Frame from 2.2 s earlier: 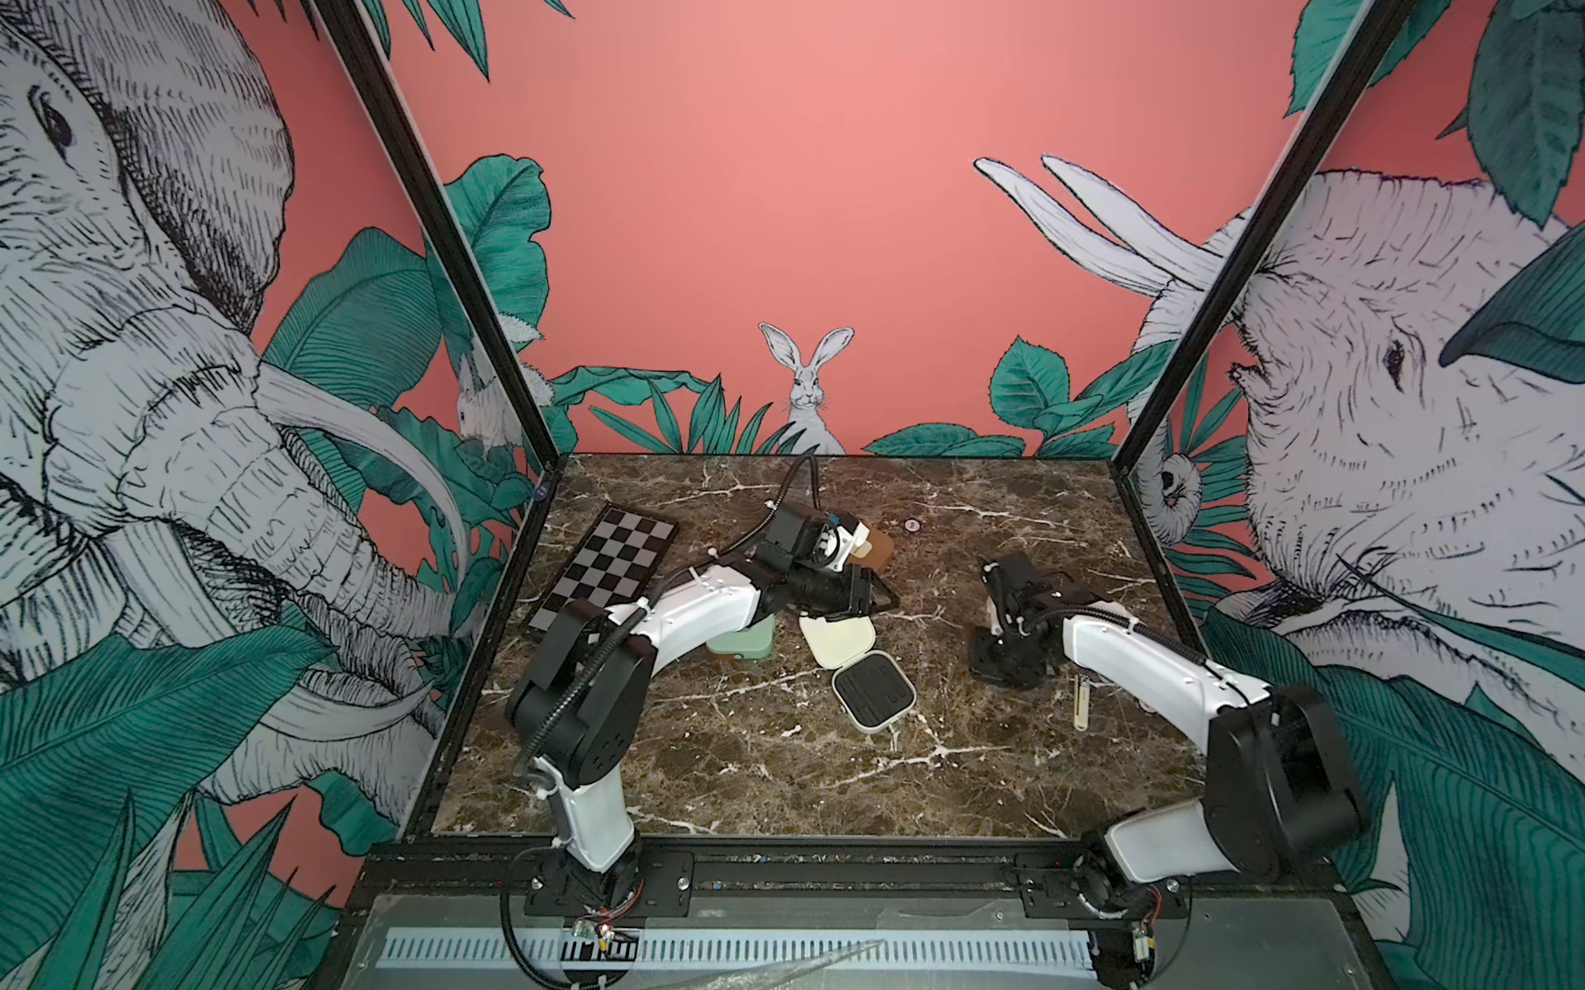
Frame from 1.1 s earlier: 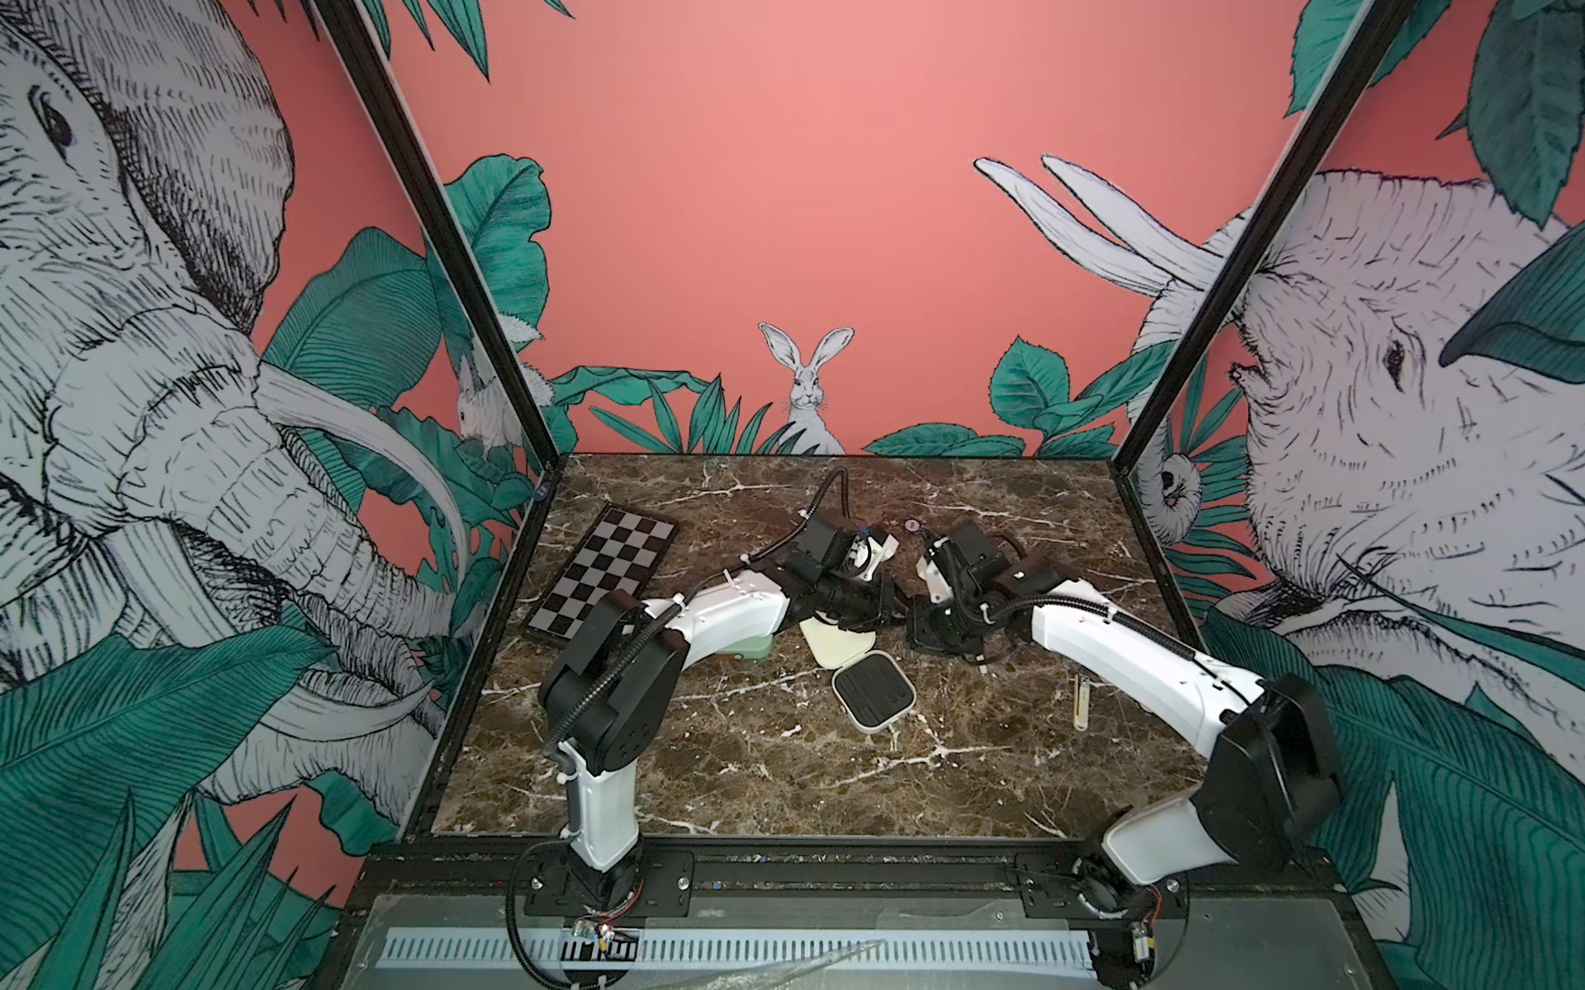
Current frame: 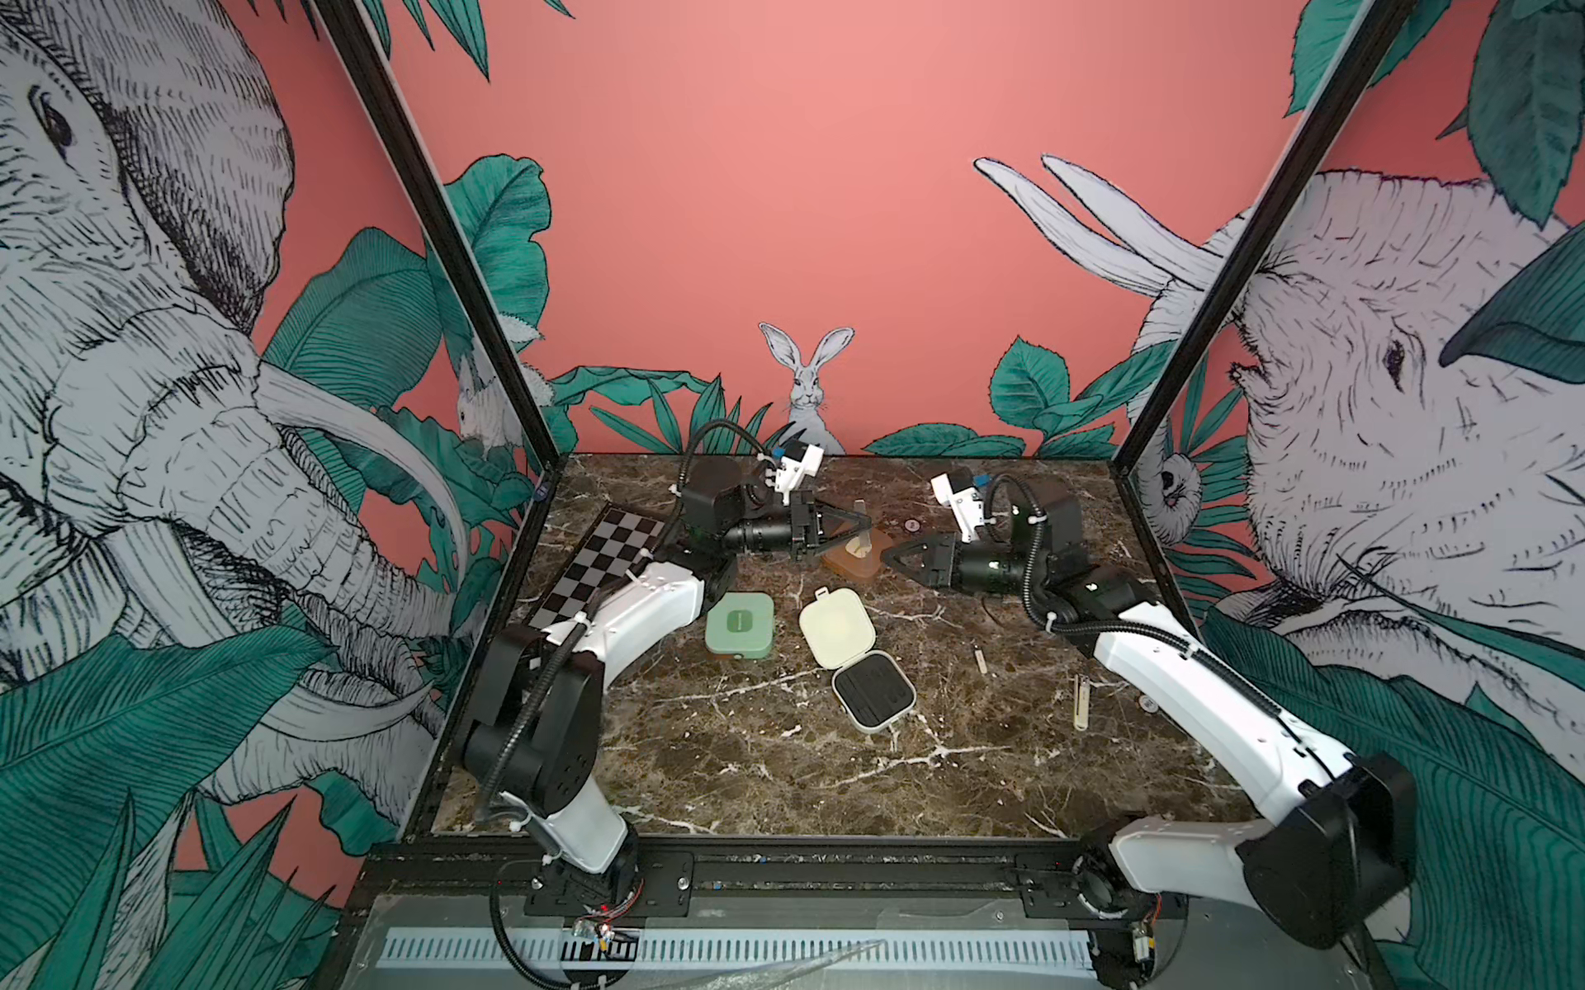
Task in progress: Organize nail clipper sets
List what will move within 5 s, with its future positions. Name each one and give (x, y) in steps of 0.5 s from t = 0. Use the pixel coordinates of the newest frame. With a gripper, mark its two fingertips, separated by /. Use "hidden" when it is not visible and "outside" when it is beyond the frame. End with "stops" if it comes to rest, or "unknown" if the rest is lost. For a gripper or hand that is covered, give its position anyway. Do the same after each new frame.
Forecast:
thin dark metal nail tool: (867, 520) (862, 515) (859, 515) (857, 515) (854, 512) (861, 534) (863, 603) (857, 693) stops
left gripper: (869, 527)/(869, 520) (867, 527)/(867, 520) (864, 527)/(864, 517) (862, 527)/(862, 517) (854, 530)/(854, 510) (820, 520)/(818, 496) (793, 566)/(790, 545) (780, 656)/(778, 636) stops
right gripper: (884, 564)/(887, 547) (874, 549)/(877, 527) (864, 542)/(869, 527) (859, 537)/(862, 527) (856, 534)/(859, 526) (862, 553)/(863, 545) (866, 620)/(869, 613) (864, 708)/(872, 703) stops

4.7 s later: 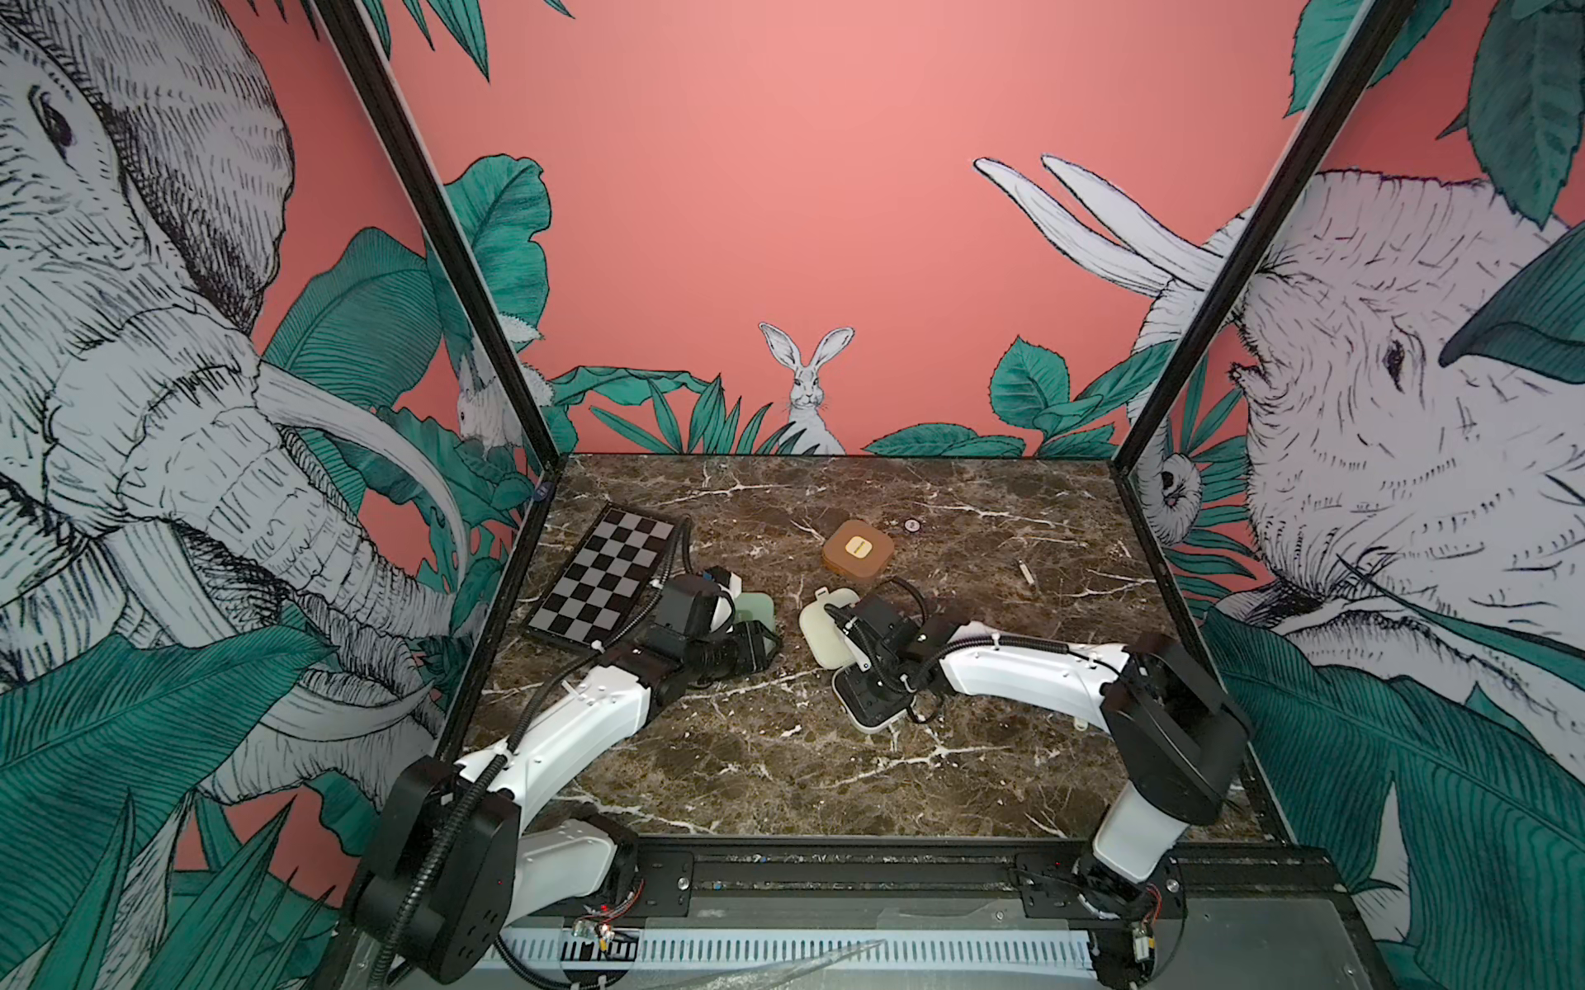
large cream nail clipper: (1082, 705) (1082, 705) (1082, 705) (1082, 705) (1082, 705) (1082, 705) (1076, 701) (1067, 694) (930, 671) (879, 676) (872, 680)
left gripper: (780, 656)/(778, 636) (780, 656)/(778, 636) (780, 656)/(778, 636) (781, 653)/(779, 633) (788, 639)/(785, 619) (802, 626)/(798, 606) (811, 620)/(806, 601) (812, 619)/(807, 599) (791, 625)/(788, 607) stops
right gripper: (864, 700)/(872, 695) (864, 703)/(872, 698) (863, 704)/(872, 699) (882, 698)/(900, 691) (997, 671)/(1016, 671) (1057, 691)/(1079, 696) (1065, 701)/(1084, 707) (1061, 686)/(1074, 689) (923, 665)/(936, 662) (871, 673)/(884, 668) (865, 678)/(877, 673)

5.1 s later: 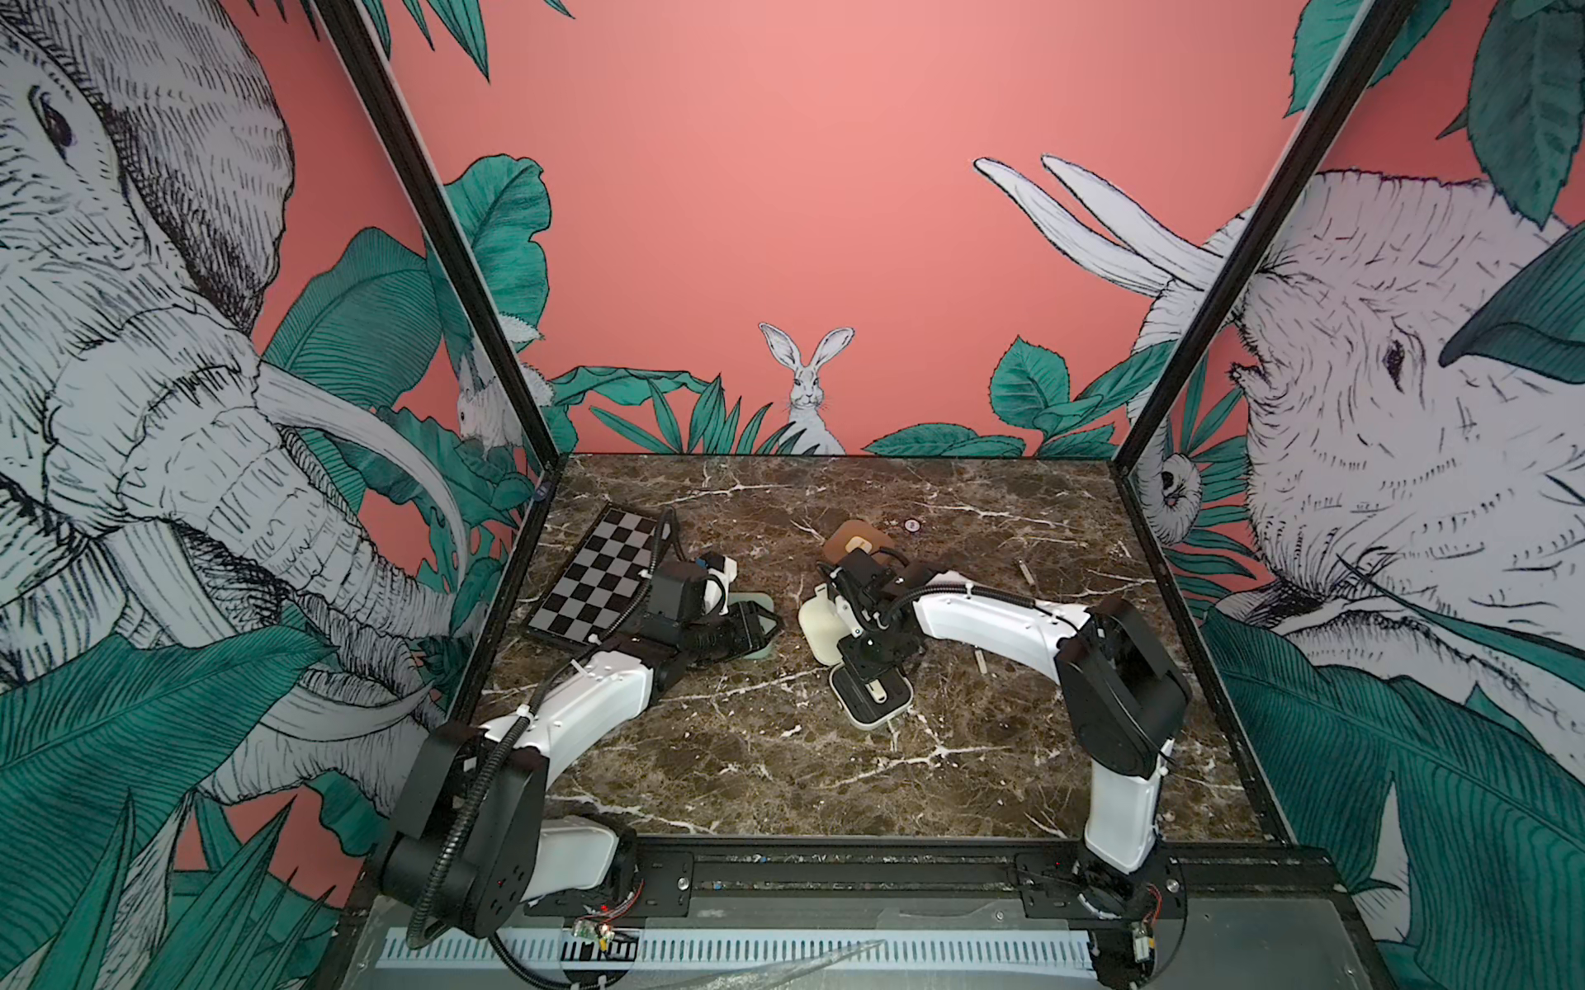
small cream nail clipper: (981, 661) (981, 661) (981, 661) (981, 661) (981, 661) (981, 661) (981, 661) (981, 661) (973, 659) (951, 653) (929, 651)
right gripper: (864, 678)/(877, 673) (864, 683)/(877, 678) (865, 687)/(878, 682) (867, 688)/(879, 683) (866, 686)/(879, 681) (863, 682)/(879, 677) (871, 662)/(890, 658) (924, 652)/(943, 650) (962, 648)/(980, 647) (941, 645)/(955, 644) (921, 645)/(931, 643)

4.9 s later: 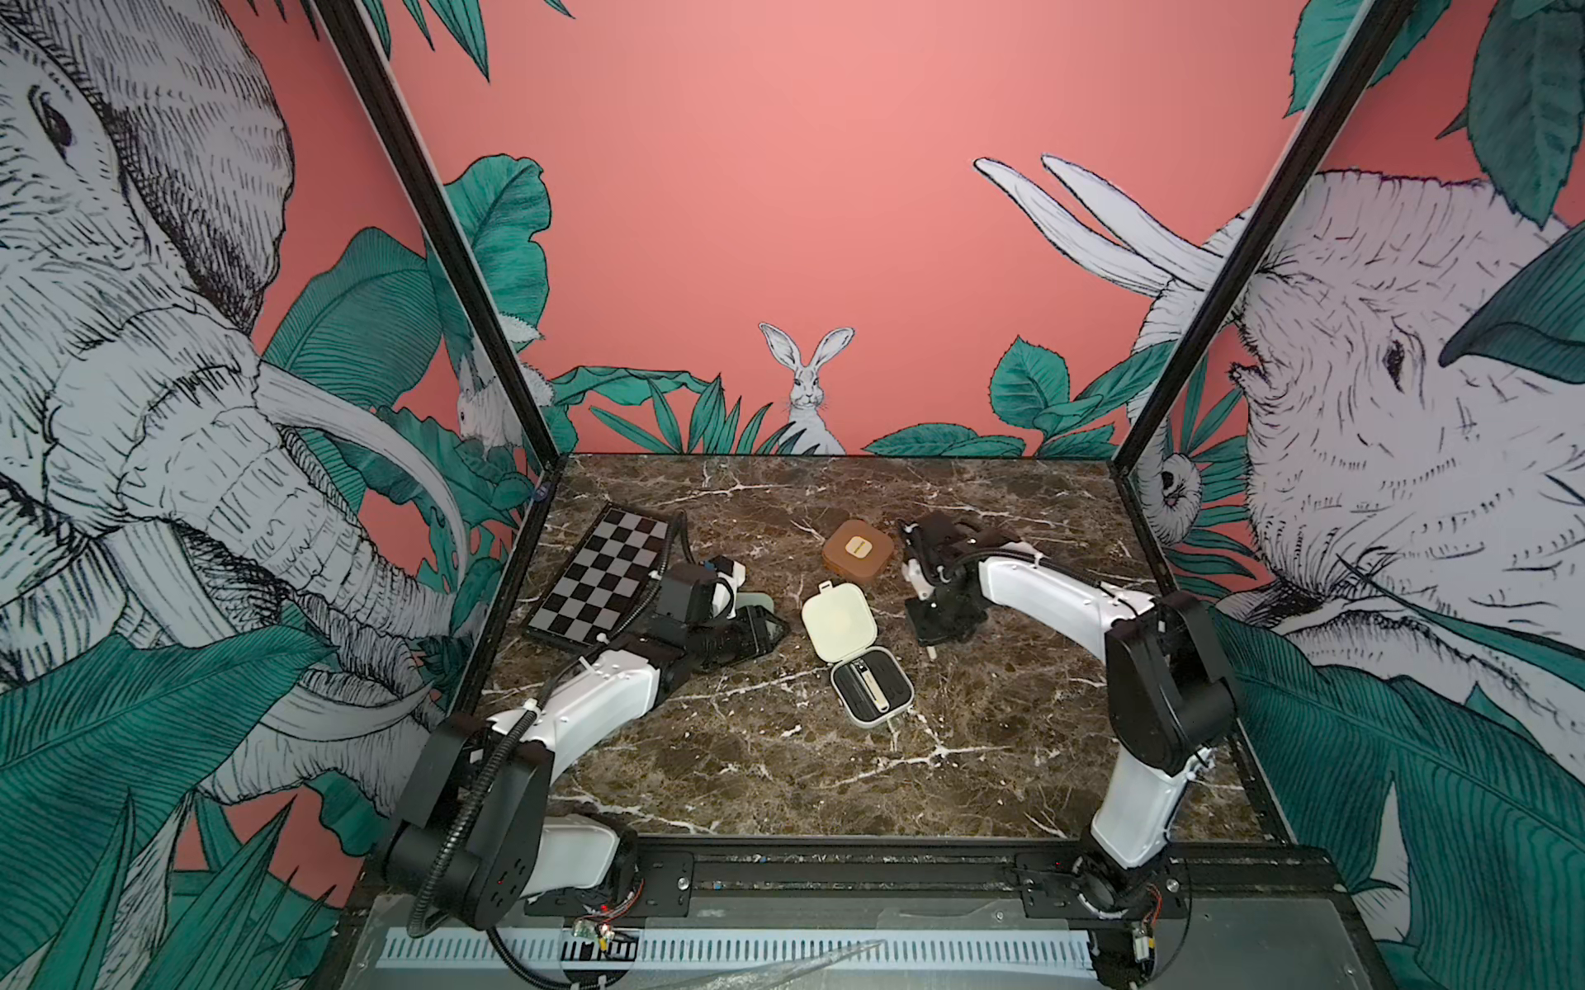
small cream nail clipper: (931, 648) (912, 664) (892, 679) stops
right gripper: (924, 643)/(934, 641) (904, 658)/(914, 654) (885, 672)/(894, 668) (877, 678)/(887, 673) (877, 678)/(887, 673) (877, 678)/(887, 673) (874, 671)/(887, 666) (871, 665)/(885, 660) (869, 663)/(882, 658) (871, 663)/(883, 658) (914, 636)/(929, 633)

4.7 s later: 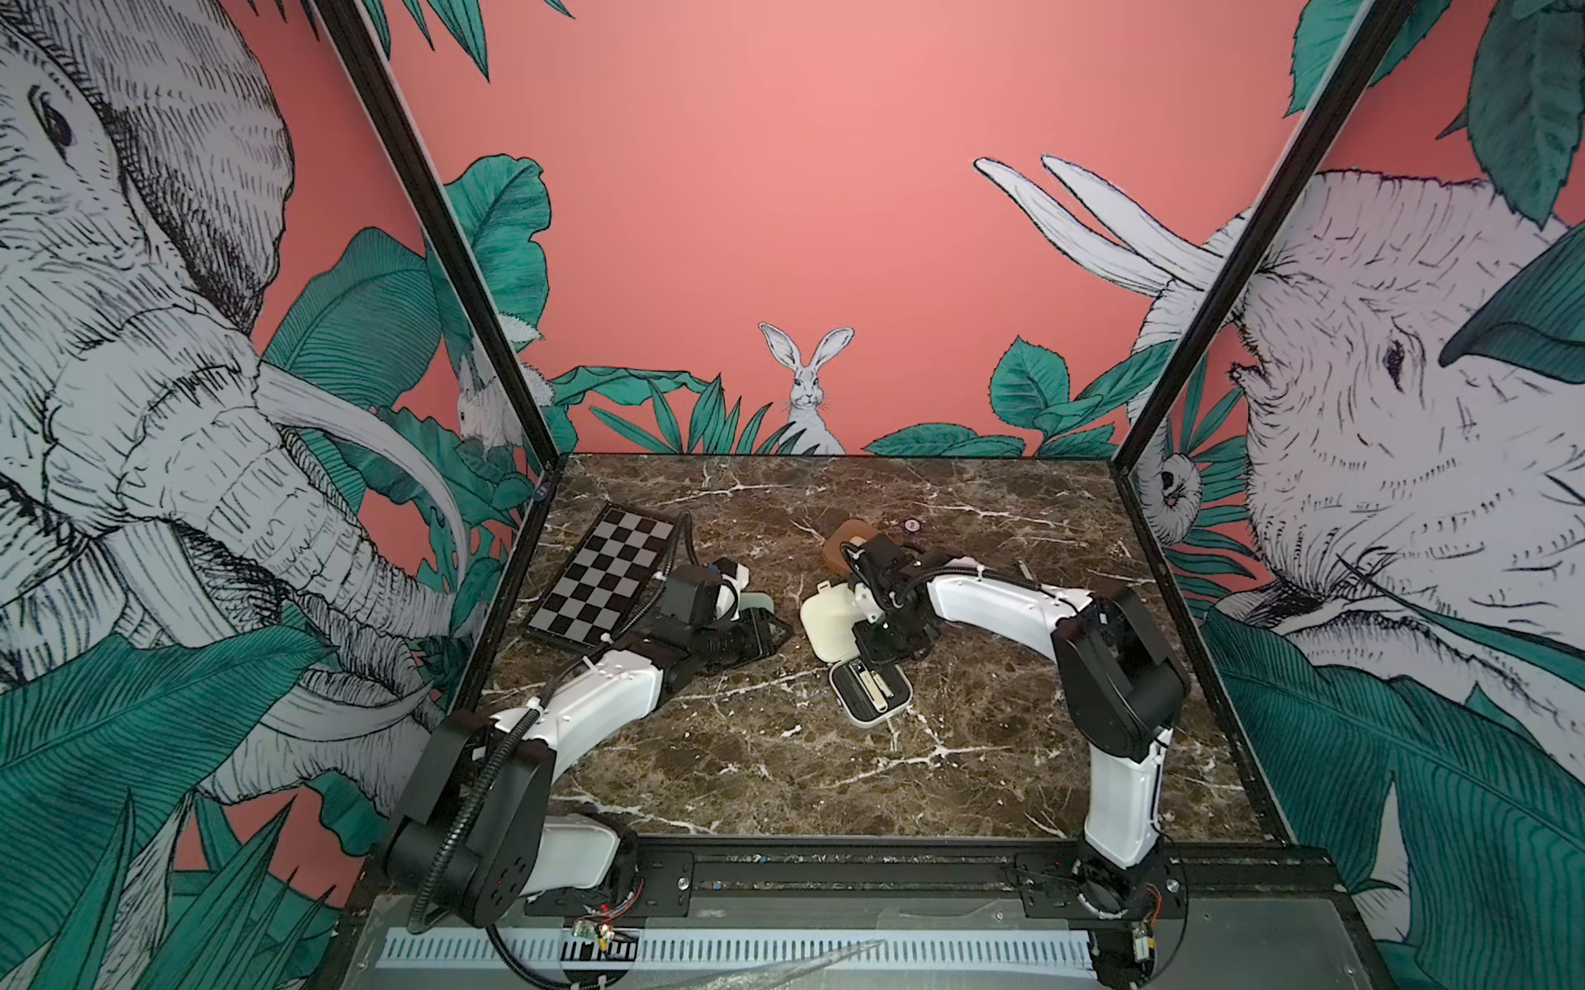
slim slanted nail clipper: (1025, 574) (1025, 574) (1025, 574) (1025, 574) (1018, 574) (939, 596) (896, 668) stops
left gripper: (792, 639)/(790, 621) (794, 637)/(791, 620) (795, 636)/(792, 619) (800, 631)/(795, 614) (802, 631)/(797, 614) (820, 666)/(820, 646) stops
right gripper: (872, 663)/(884, 658) (942, 618)/(958, 616) (1013, 572)/(1033, 574) (1013, 562)/(1028, 562) (1013, 562)/(1023, 562) (931, 587)/(941, 587) (886, 660)/(896, 658) stops

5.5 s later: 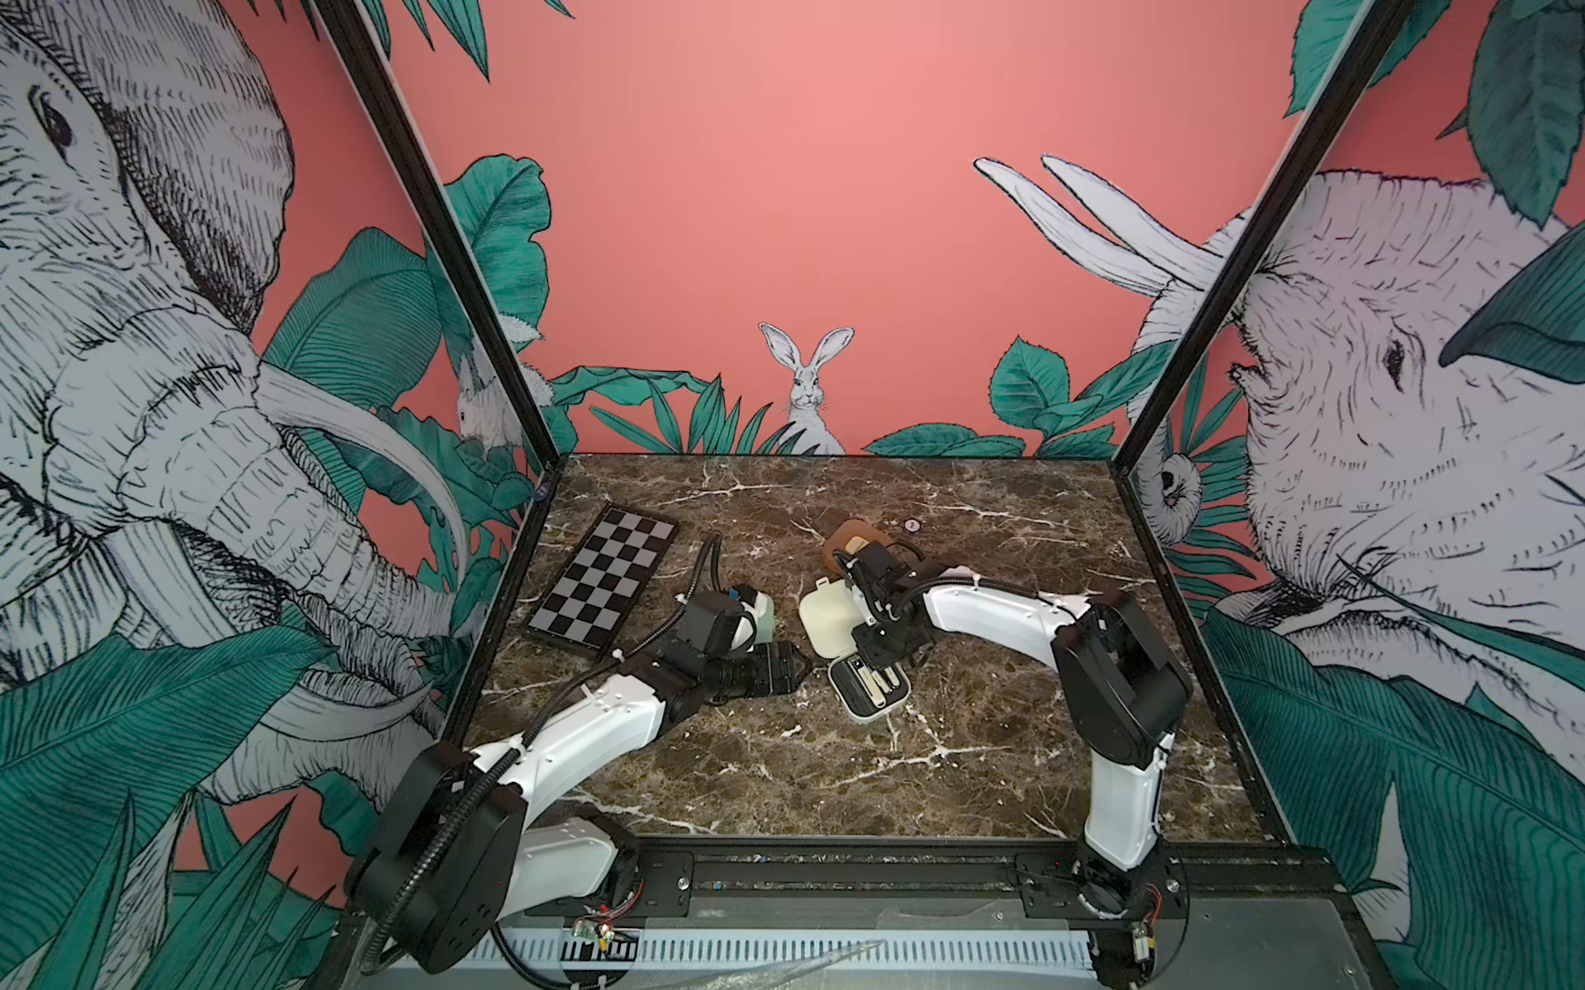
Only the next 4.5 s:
left gripper: (815, 673)/(815, 656) (815, 673)/(815, 656) (815, 673)/(815, 656) (811, 605)/(809, 585) (813, 563)/(815, 548) (818, 569)/(823, 556) (822, 596)/(827, 584) (848, 630)/(853, 620) (864, 650)/(869, 640) (864, 646)/(869, 636)
right gripper: (879, 666)/(892, 663) (874, 658)/(892, 653) (879, 663)/(892, 658) (881, 661)/(895, 656) (897, 716)/(906, 705) (900, 731)/(903, 715) (889, 700)/(889, 681) (909, 677)/(909, 657) (907, 664)/(908, 646) (872, 666)/(874, 651)

